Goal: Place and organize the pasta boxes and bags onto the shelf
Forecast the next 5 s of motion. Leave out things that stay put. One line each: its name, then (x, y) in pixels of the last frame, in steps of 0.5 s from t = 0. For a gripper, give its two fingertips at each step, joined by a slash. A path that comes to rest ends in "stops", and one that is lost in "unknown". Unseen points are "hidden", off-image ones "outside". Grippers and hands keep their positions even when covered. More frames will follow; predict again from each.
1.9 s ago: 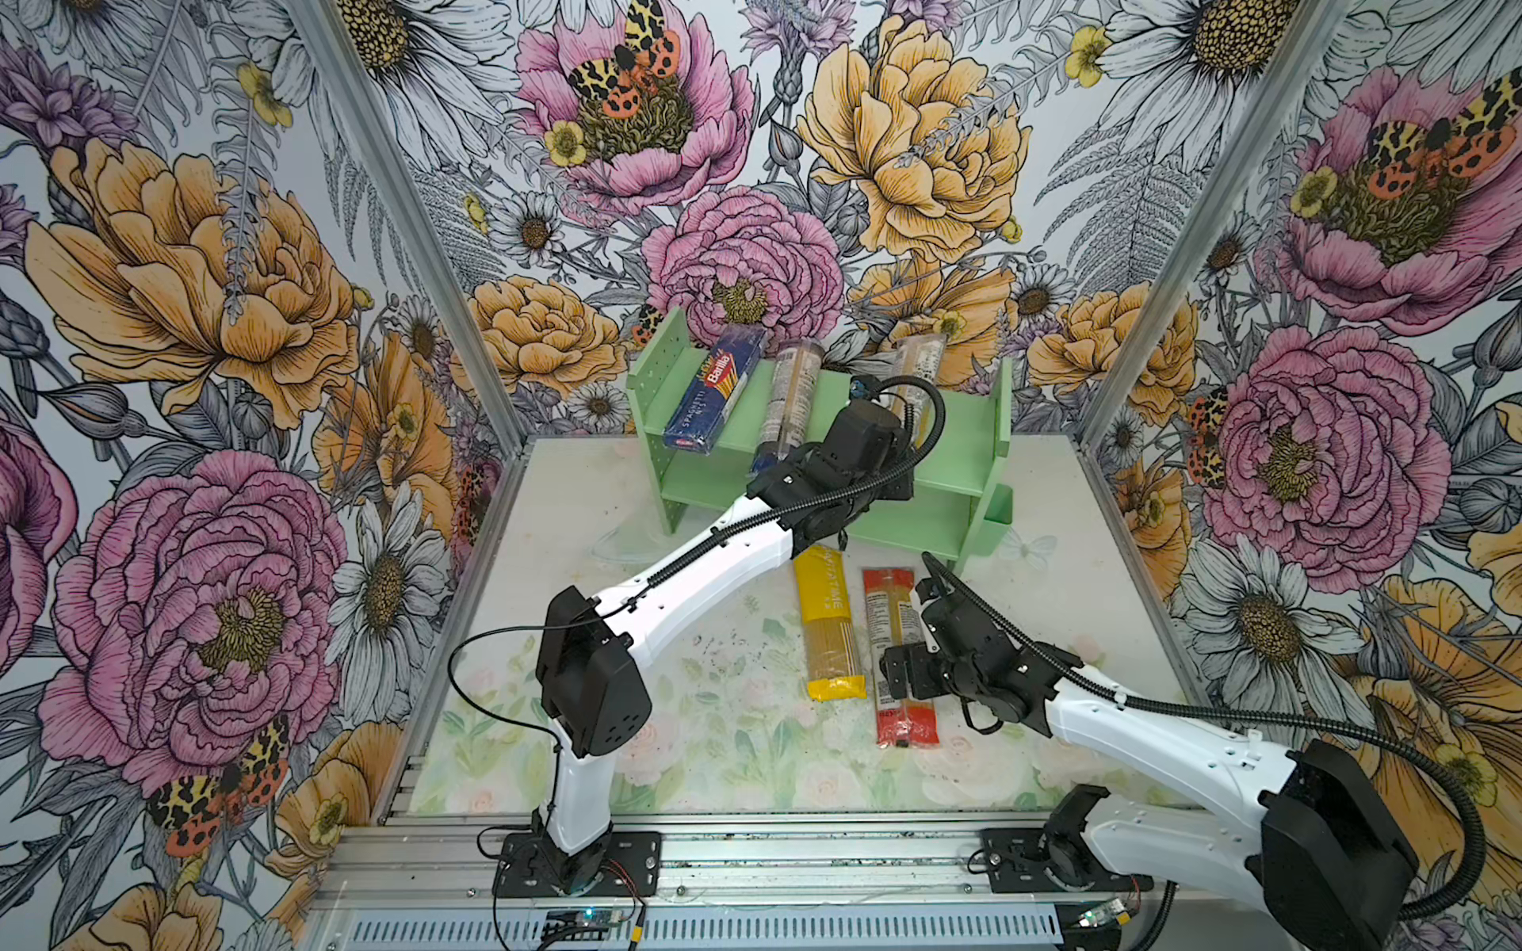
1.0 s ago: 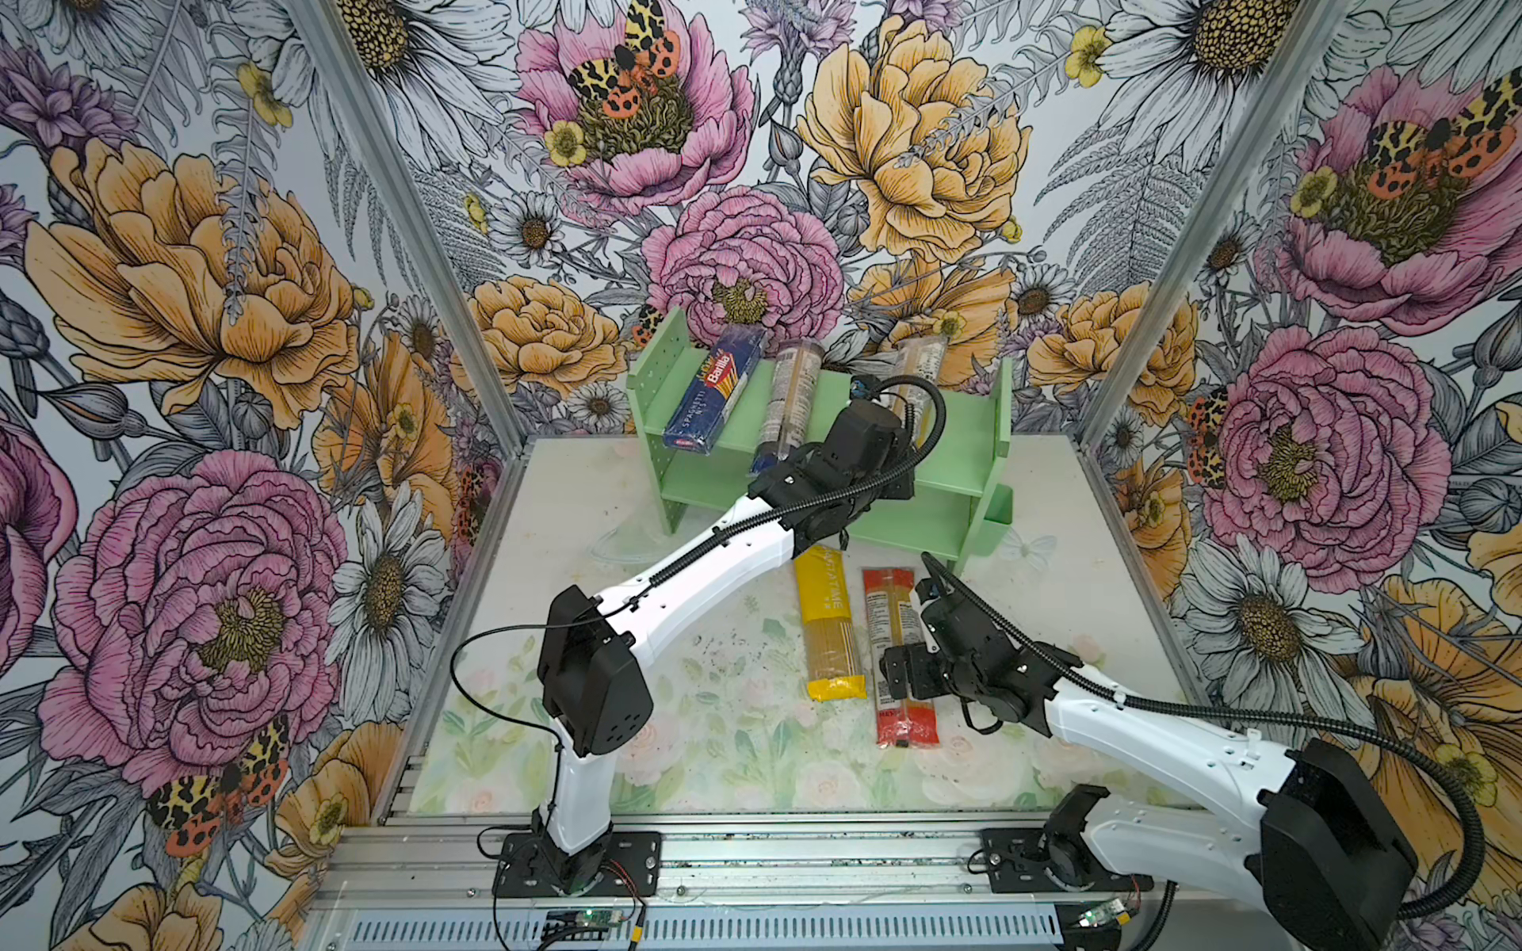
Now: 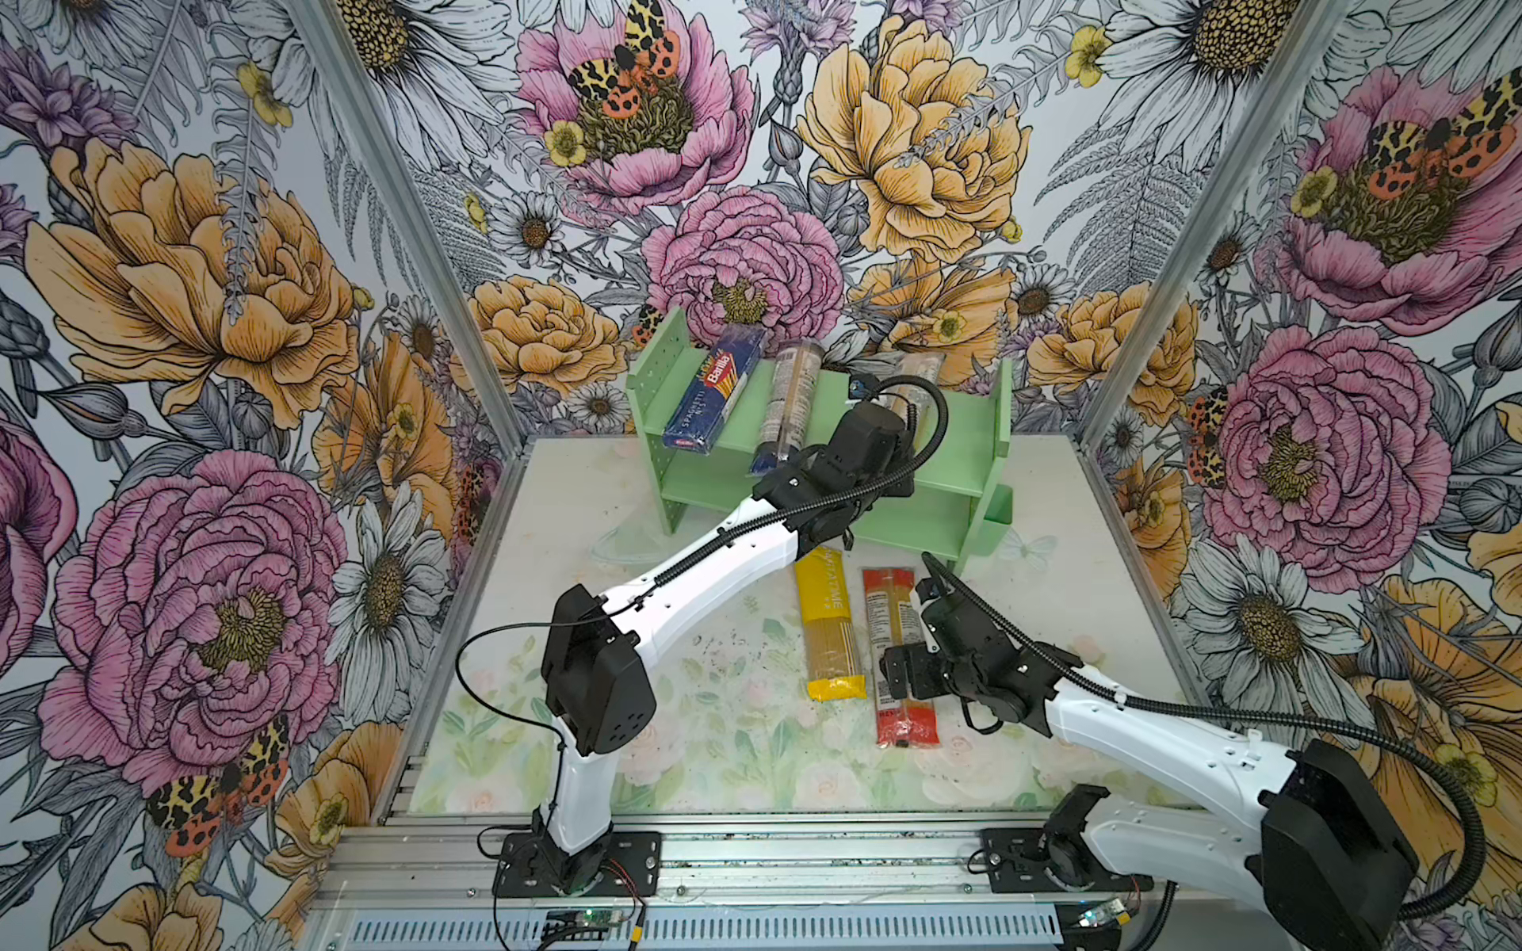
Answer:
robot's left gripper: (880, 449)/(906, 448) (879, 449)/(908, 449) (870, 448)/(920, 448) (863, 447)/(929, 447) (852, 431)/(922, 436) (842, 493)/(907, 508) (820, 559)/(881, 576) (804, 599)/(862, 609) (792, 624)/(849, 630) (780, 638)/(836, 641) (762, 653)/(819, 653)

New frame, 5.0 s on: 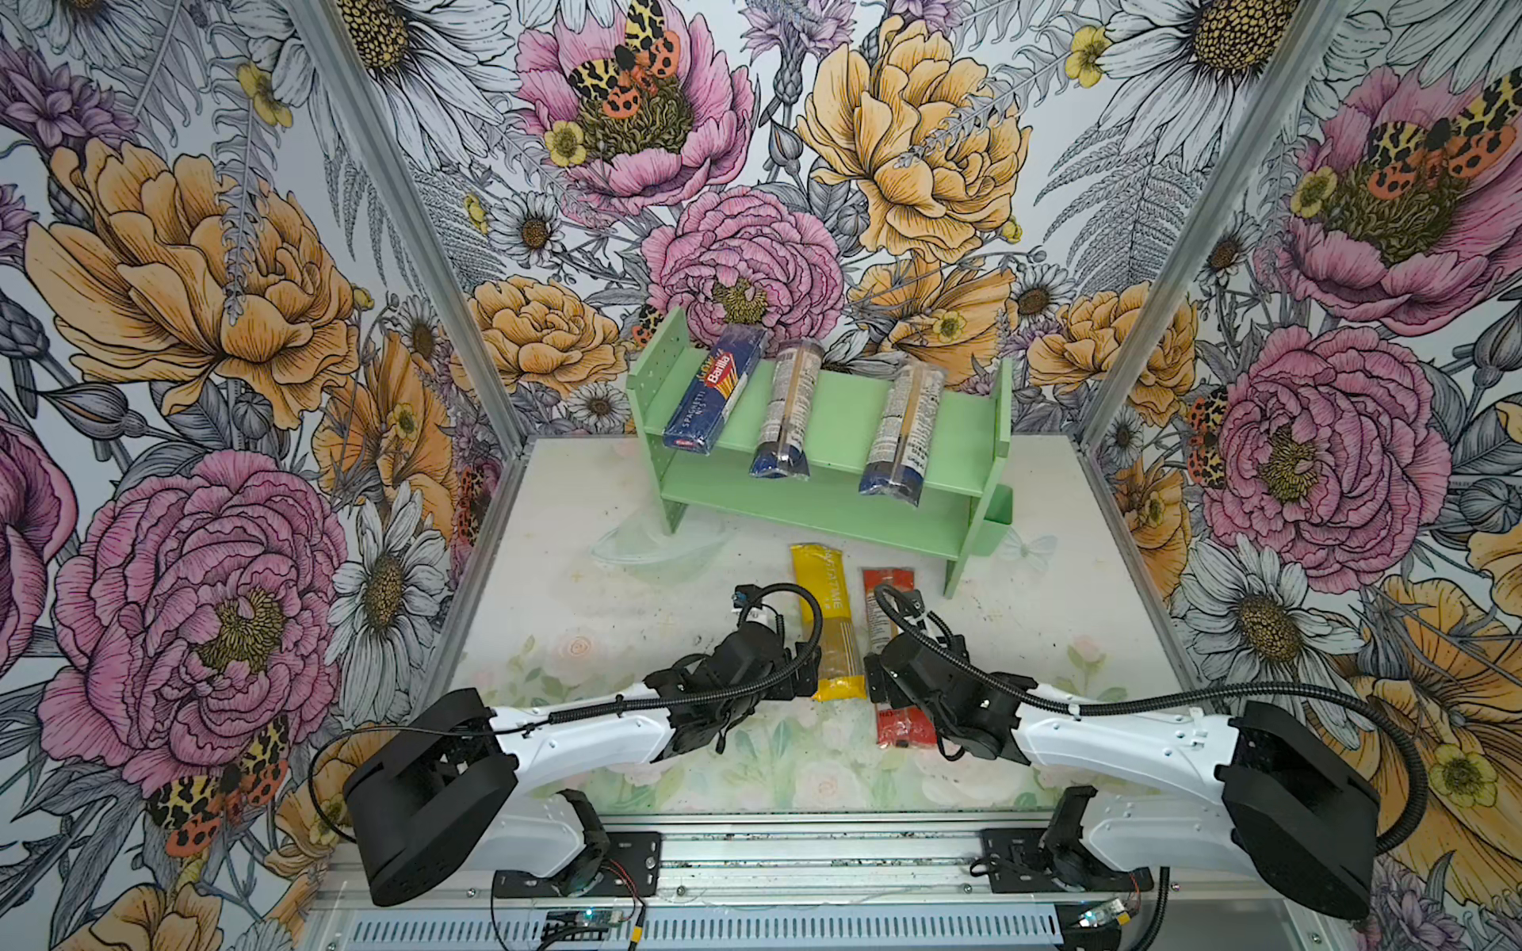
robot's left gripper: (762, 653)/(819, 653) (757, 658)/(813, 656) (749, 660)/(805, 657) (744, 661)/(800, 658) (731, 666)/(788, 667) (749, 658)/(806, 675) (776, 654)/(832, 683) (781, 649)/(836, 679) (774, 646)/(829, 670) (782, 650)/(830, 672) (793, 652)/(820, 663)
robot's right gripper: (870, 657)/(932, 642) (871, 663)/(933, 648) (856, 663)/(917, 645) (829, 666)/(888, 642) (824, 664)/(883, 637) (865, 648)/(927, 627) (883, 649)/(946, 631) (891, 647)/(955, 631) stops

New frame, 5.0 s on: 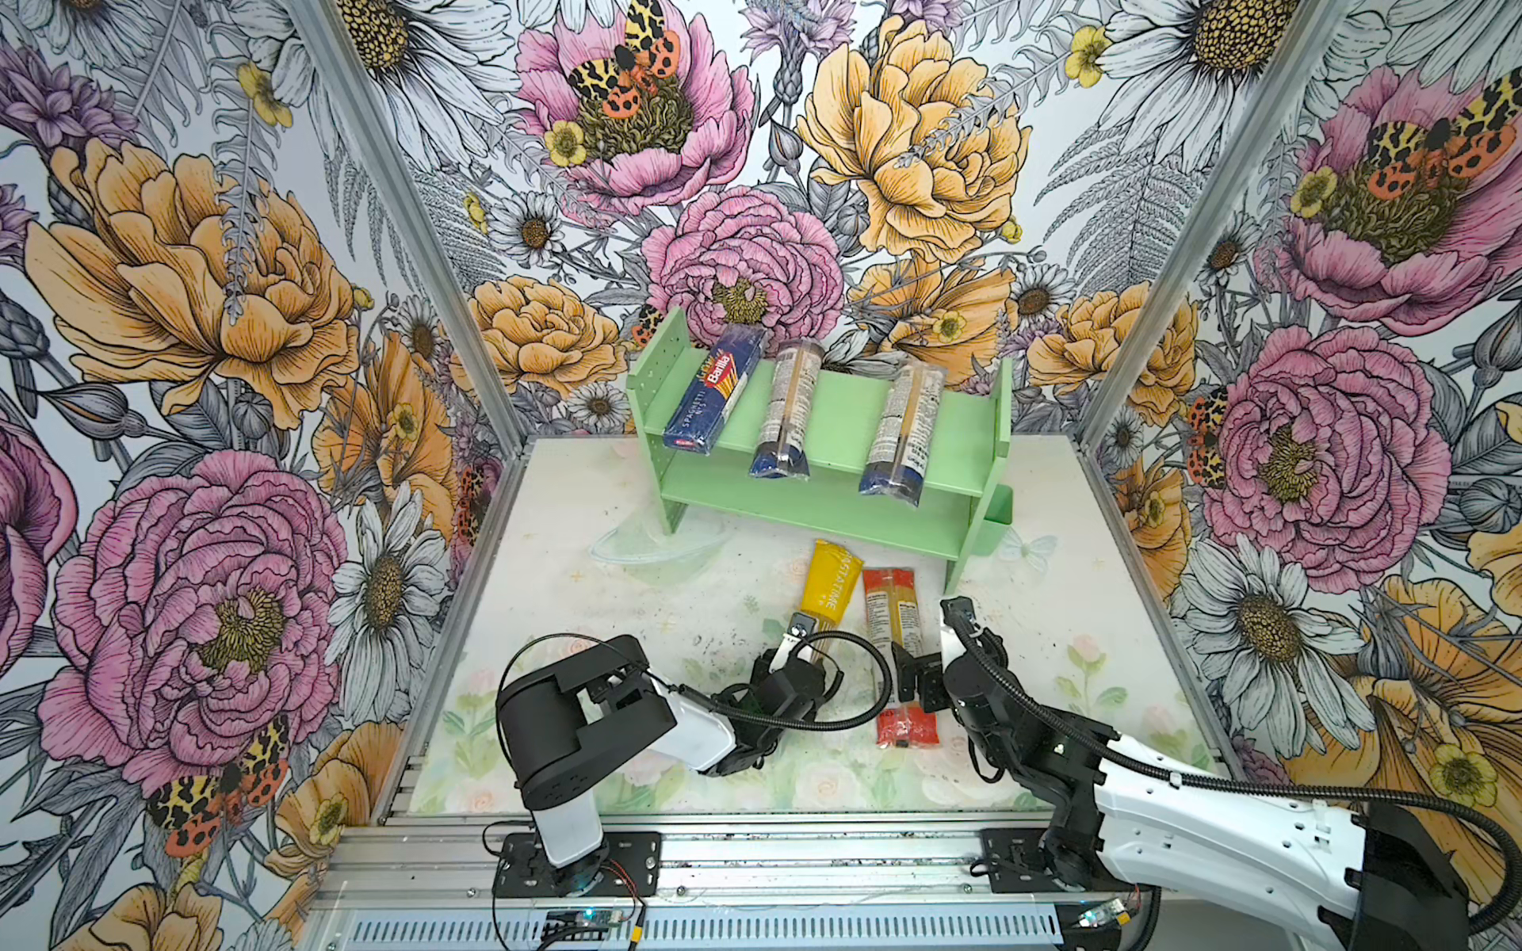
yellow spaghetti bag: (816, 616) (804, 621) (794, 623) (781, 633) (771, 636) (763, 635) (759, 623) (755, 610) (750, 595) (744, 583) (744, 561)
robot's left gripper: (793, 652)/(820, 663) (779, 656)/(804, 665) (772, 656)/(794, 661) (759, 665)/(780, 667) (742, 662)/(762, 661) (740, 667)/(758, 663) (737, 655)/(752, 649) (732, 649)/(745, 644) (724, 640)/(738, 635) (718, 627)/(731, 621) (718, 604)/(732, 598)

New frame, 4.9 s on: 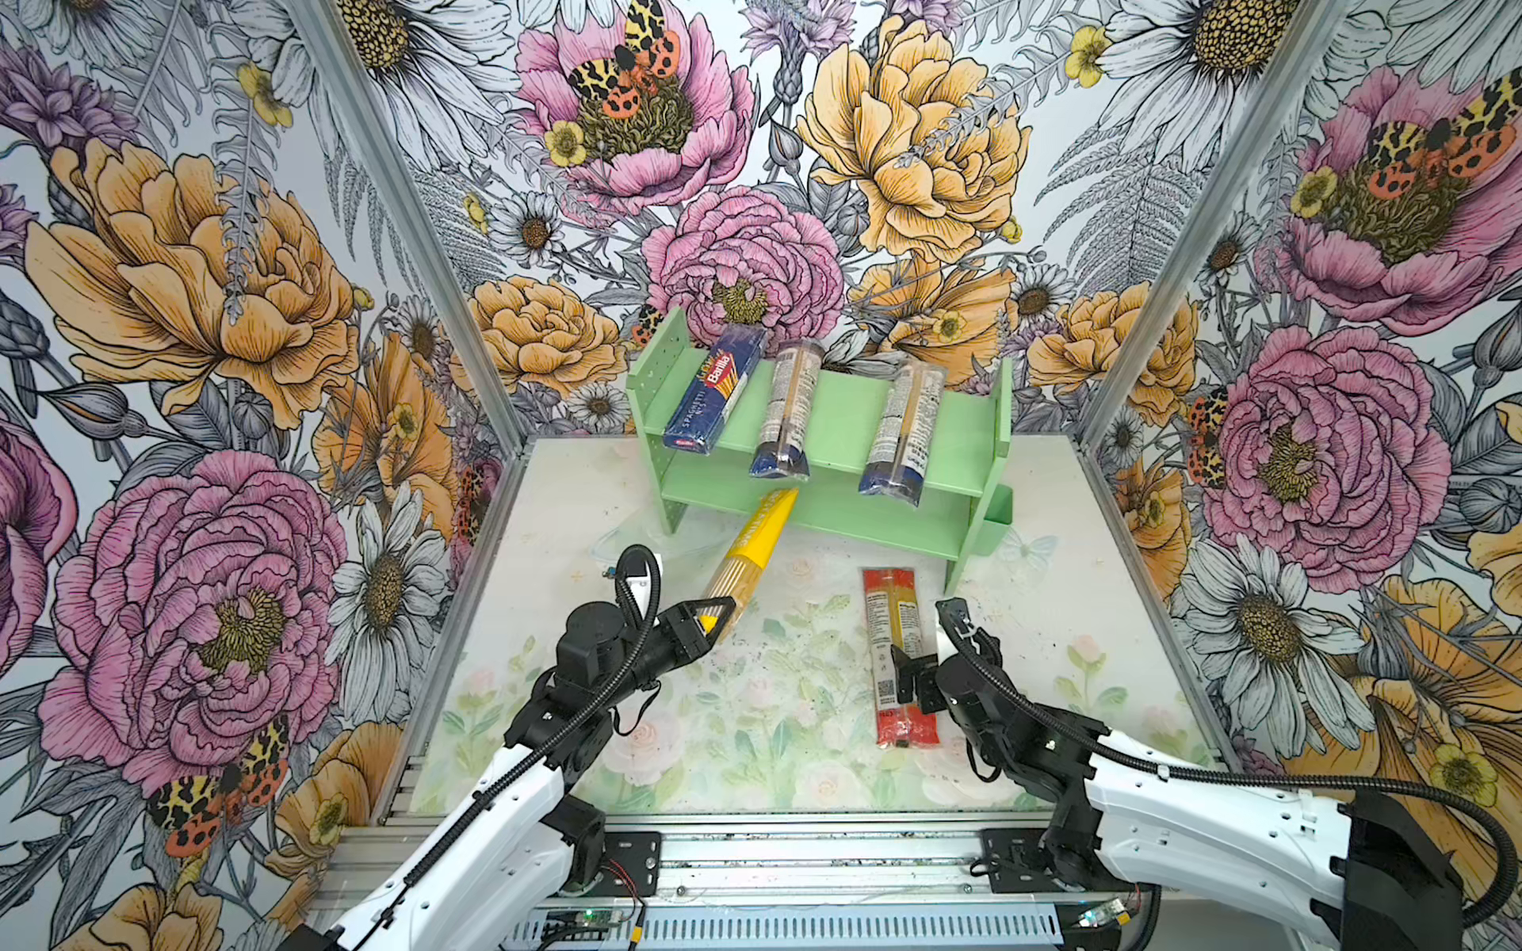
yellow spaghetti bag: (744, 566) (740, 542) (737, 520) (736, 502) (739, 488) stops
robot's left gripper: (718, 608)/(732, 602) (717, 583)/(731, 577) (715, 549)/(729, 542) (718, 534)/(730, 526) (723, 517)/(735, 509) stops

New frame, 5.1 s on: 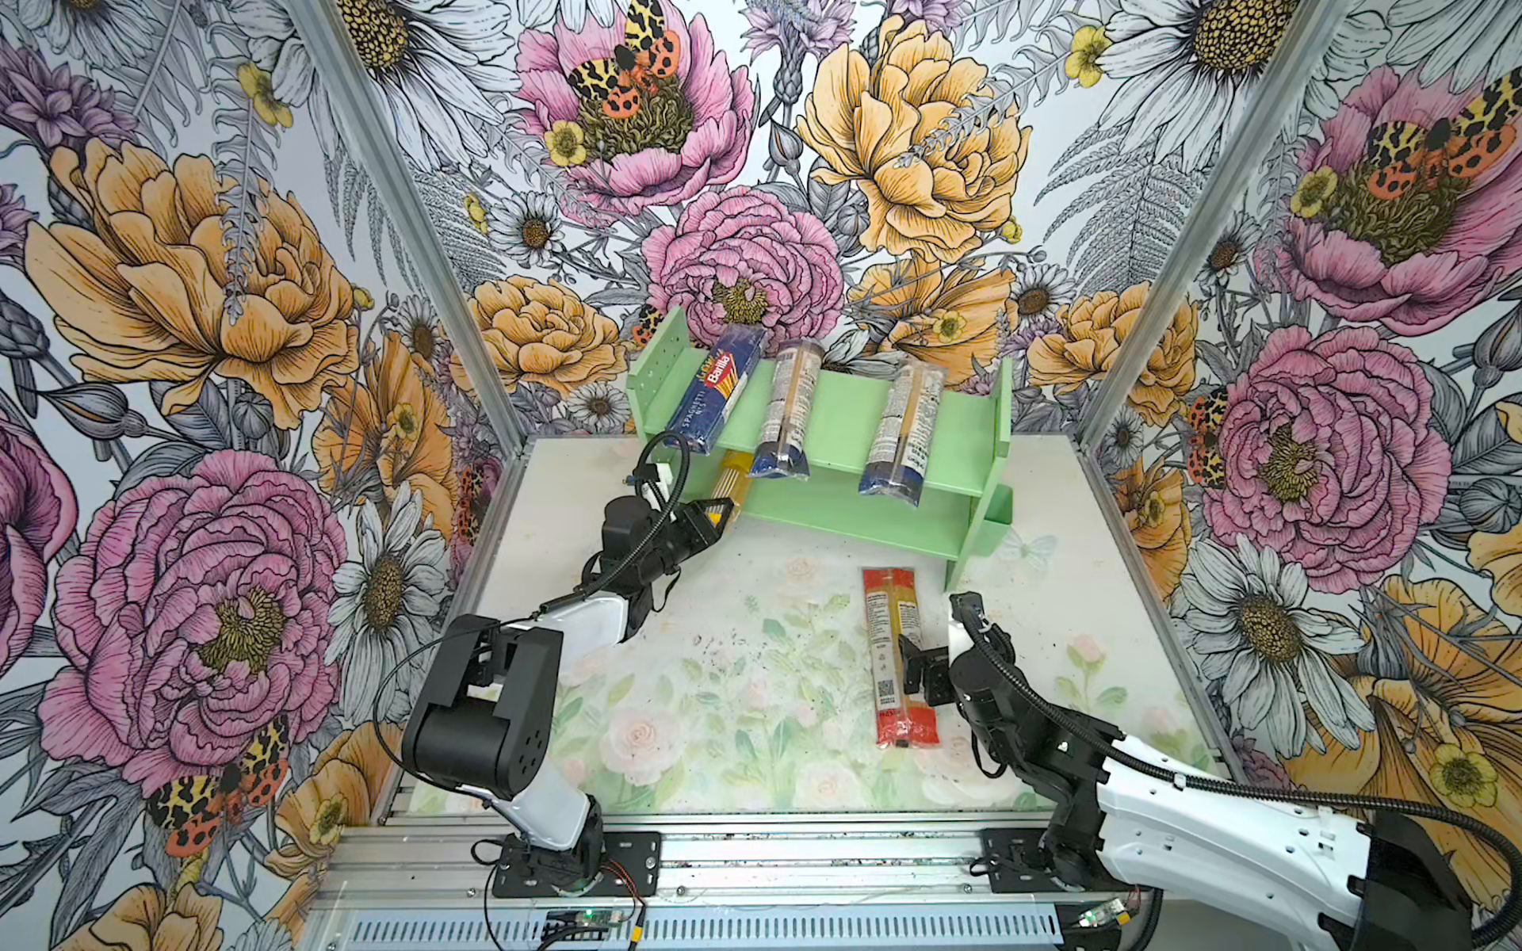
robot's left gripper: (718, 510)/(731, 502) (716, 510)/(732, 501) (715, 502)/(733, 492) (716, 504)/(735, 493) (723, 509)/(747, 500) (719, 510)/(750, 500) (712, 516)/(755, 504) (707, 534)/(754, 523) (701, 549)/(752, 542) (687, 567)/(740, 561) (672, 589)/(728, 585)
robot's right gripper: (902, 638)/(967, 627) (902, 637)/(967, 626) (902, 637)/(967, 626) (903, 636)/(968, 626) (905, 635)/(970, 625) (907, 638)/(972, 627) (908, 637)/(973, 627) (902, 643)/(968, 631) (894, 647)/(958, 635) (888, 659)/(950, 648) (877, 667)/(937, 656)

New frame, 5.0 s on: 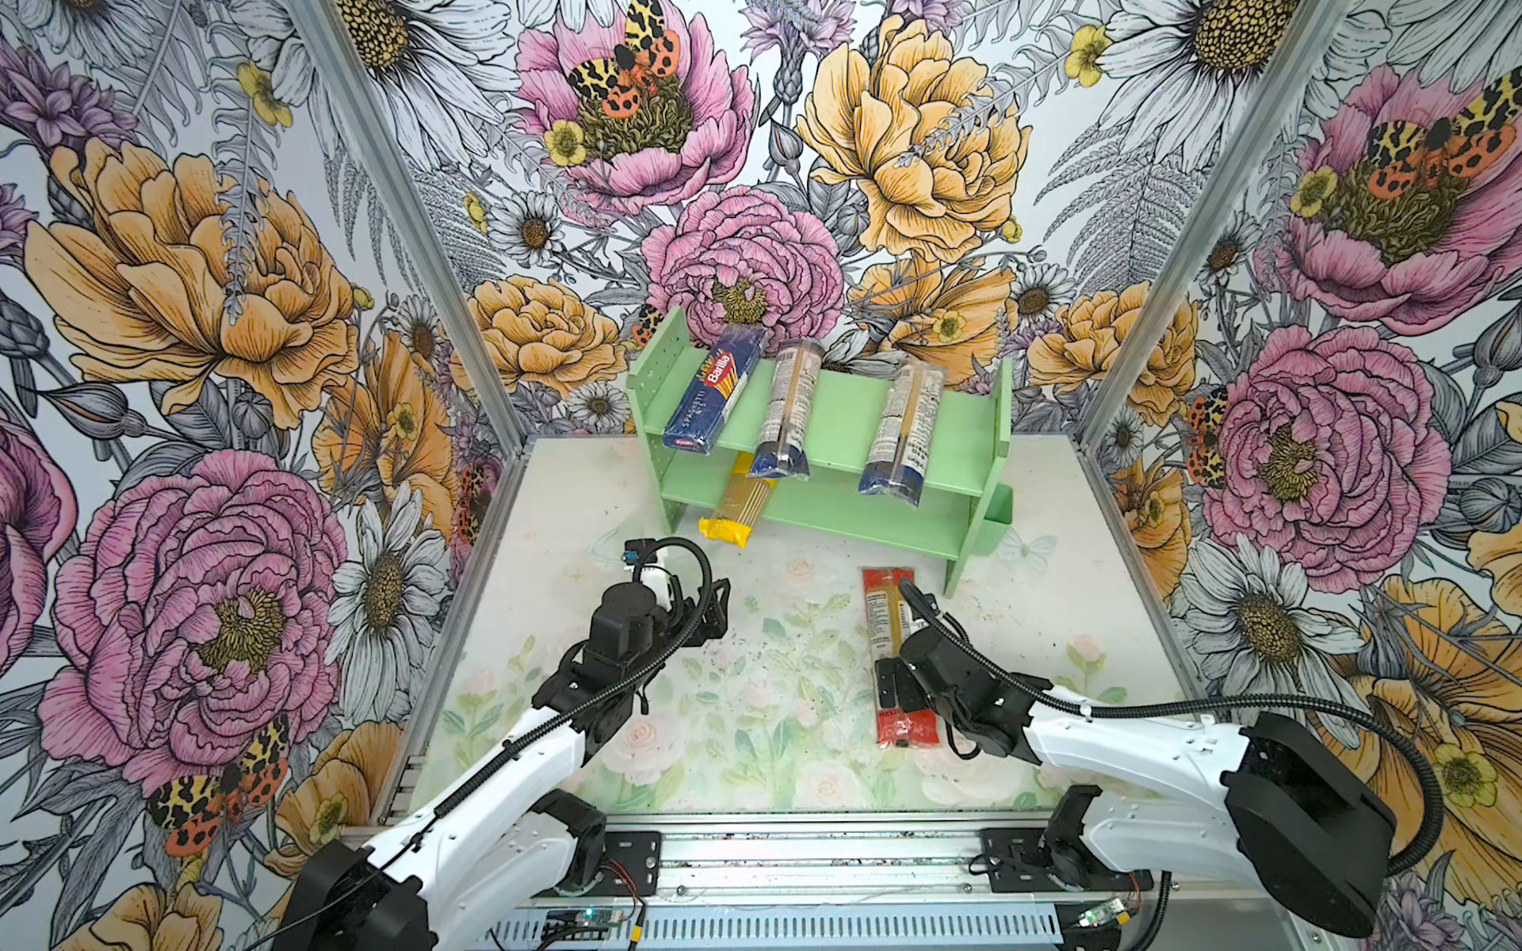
red spaghetti bag: (897, 656) (897, 656) (873, 647) (854, 636) (849, 632) (851, 630) (851, 630) (851, 630) (850, 630) (847, 632) (840, 637)
robot's left gripper: (672, 589)/(728, 586) (698, 620)/(751, 623) (719, 627)/(769, 634) (734, 653)/(785, 664) (767, 669)/(818, 693) (786, 664)/(837, 692) (795, 659)/(846, 690) (805, 654)/(854, 688) (814, 659)/(843, 678) (822, 660)/(837, 669) (811, 672)/(825, 680)
robot's right gripper: (877, 667)/(937, 656) (872, 674)/(931, 665) (840, 669)/(894, 662) (818, 649)/(869, 649) (846, 641)/(901, 640) (867, 643)/(923, 644) (878, 644)/(934, 646) stops

